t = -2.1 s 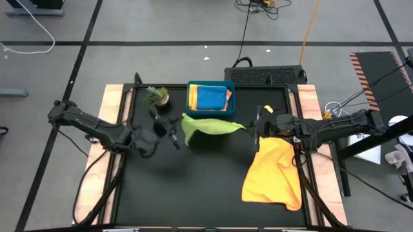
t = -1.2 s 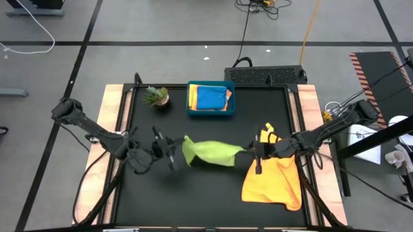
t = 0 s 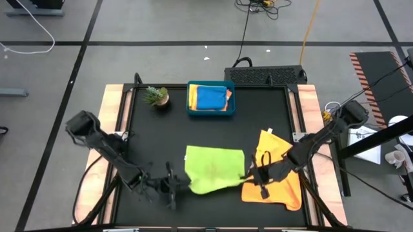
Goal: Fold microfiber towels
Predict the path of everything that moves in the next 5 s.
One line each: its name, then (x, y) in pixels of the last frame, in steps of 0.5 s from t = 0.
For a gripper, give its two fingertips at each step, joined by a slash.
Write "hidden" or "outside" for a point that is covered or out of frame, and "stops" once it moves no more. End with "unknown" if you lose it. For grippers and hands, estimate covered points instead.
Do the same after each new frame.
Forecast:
lime green microfiber towel: (214, 168) (214, 166) (214, 165) (214, 164) (214, 163) (214, 162) (214, 162) (214, 162) (212, 160) stops
left gripper: (191, 181)/(191, 182) (190, 168)/(190, 169) (189, 161)/(189, 162) (190, 157)/(190, 158) (191, 153)/(191, 154) (192, 151)/(192, 152) (192, 151)/(193, 153) (193, 153)/(194, 155) (193, 146)/(197, 156) (195, 142)/(196, 151) (191, 155)/(196, 163)
right gripper: (241, 177)/(241, 179) (242, 169)/(242, 171) (242, 164)/(242, 166) (241, 161)/(241, 163) (240, 158)/(240, 160) (239, 155)/(239, 157) (238, 154)/(238, 155) (239, 154)/(239, 156) (239, 150)/(239, 152) (240, 148)/(240, 150) (236, 148)/(236, 153)

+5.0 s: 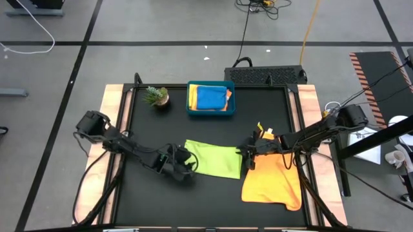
left gripper: (191, 155)/(196, 163) (187, 152)/(188, 160) (190, 143)/(191, 151) (199, 152)/(204, 160) (208, 168)/(218, 175) (210, 172)/(217, 179) (210, 179)/(216, 184) (208, 184)/(214, 189) (210, 188)/(216, 192) (211, 189)/(214, 191) (212, 183)/(215, 185)
right gripper: (236, 148)/(236, 153) (237, 148)/(237, 153) (239, 159)/(237, 164) (239, 160)/(238, 165) (236, 157)/(236, 162) (236, 157)/(236, 162) (235, 157)/(235, 162) (235, 157)/(235, 162) (235, 157)/(235, 162) (236, 159)/(236, 164) (239, 166)/(236, 172)

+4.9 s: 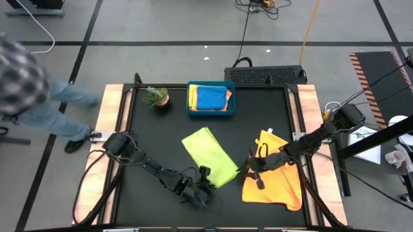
lime green microfiber towel: (210, 157) (210, 157) (210, 157) (209, 157) (209, 157) (209, 160) (209, 163) (208, 161) (208, 152) (209, 144) (210, 146)
left gripper: (212, 184)/(215, 186) (212, 179)/(214, 181) (211, 175)/(213, 177) (209, 173)/(211, 175) (205, 173)/(207, 175) (201, 179)/(202, 181) (196, 186)/(197, 187) (192, 178)/(192, 179) (195, 159)/(195, 160) (198, 147)/(198, 149) (195, 160)/(195, 161)
right gripper: (239, 166)/(236, 171) (237, 165)/(233, 172) (234, 168)/(230, 174) (231, 171)/(230, 174) (230, 171)/(231, 173) (228, 178)/(229, 180) (224, 183)/(225, 185) (220, 175)/(220, 177) (221, 159)/(221, 160) (223, 150)/(223, 151) (225, 164)/(225, 165)

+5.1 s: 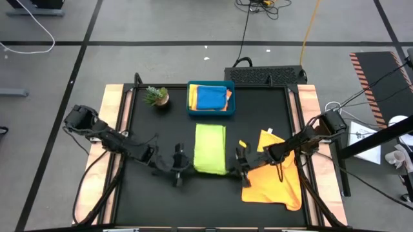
lime green microfiber towel: (210, 149) (207, 163) (206, 162) (205, 162) (205, 162) (205, 162) (207, 160) stops
left gripper: (194, 164)/(194, 166) (193, 171)/(193, 172) (192, 156)/(192, 158) (192, 153)/(192, 155) (193, 155)/(193, 159) (194, 158)/(194, 163) (196, 158)/(197, 163) (200, 160)/(200, 165) (200, 166)/(200, 174) (196, 168)/(196, 175) (197, 168)/(196, 175)
right gripper: (226, 170)/(226, 171) (224, 173)/(224, 175) (221, 159)/(221, 161) (220, 155)/(220, 157) (219, 155)/(219, 160) (218, 156)/(218, 162) (218, 158)/(218, 164) (219, 164)/(220, 170) (214, 170)/(216, 179) (217, 169)/(219, 180) (217, 164)/(219, 174)

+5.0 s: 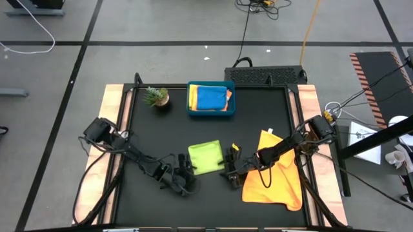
lime green microfiber towel: (206, 157) (207, 157) (206, 157) (206, 158) (207, 158) (208, 157) (209, 157) (209, 158) (209, 156) (211, 144) (212, 114)
left gripper: (197, 168)/(196, 175) (198, 168)/(196, 175) (198, 168)/(196, 172) (197, 166)/(196, 171) (198, 166)/(196, 170) (199, 166)/(197, 170) (200, 166)/(198, 169) (199, 165)/(198, 168) (199, 160)/(198, 162) (197, 135)/(197, 136) (199, 106)/(199, 107)
right gripper: (217, 164)/(219, 174) (218, 166)/(219, 173) (218, 166)/(219, 169) (217, 166)/(218, 170) (218, 165)/(219, 170) (220, 163)/(221, 171) (221, 161)/(223, 171) (222, 161)/(225, 172) (223, 159)/(225, 165) (226, 138)/(226, 140) (229, 107)/(229, 109)

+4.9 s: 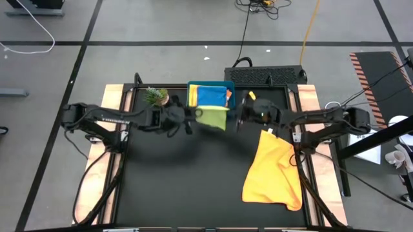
lime green microfiber towel: (212, 117) (212, 104) (212, 102) (210, 104) (210, 109) (210, 108) (210, 103) (209, 100) (210, 96) stops
left gripper: (199, 109)/(199, 110) (198, 94)/(198, 95) (199, 94)/(199, 95) (197, 99)/(197, 101) (197, 107)/(197, 108) (197, 104)/(197, 106) (198, 95)/(198, 96) (197, 90)/(197, 91) (196, 87)/(195, 91) (196, 86)/(196, 93) (201, 104)/(202, 111)
right gripper: (228, 110)/(228, 111) (230, 96)/(230, 97) (228, 95)/(228, 97) (228, 101)/(228, 102) (226, 111)/(226, 112) (226, 106)/(226, 108) (227, 97)/(227, 99) (223, 91)/(223, 93) (224, 88)/(224, 91) (230, 88)/(230, 94) (241, 102)/(241, 112)

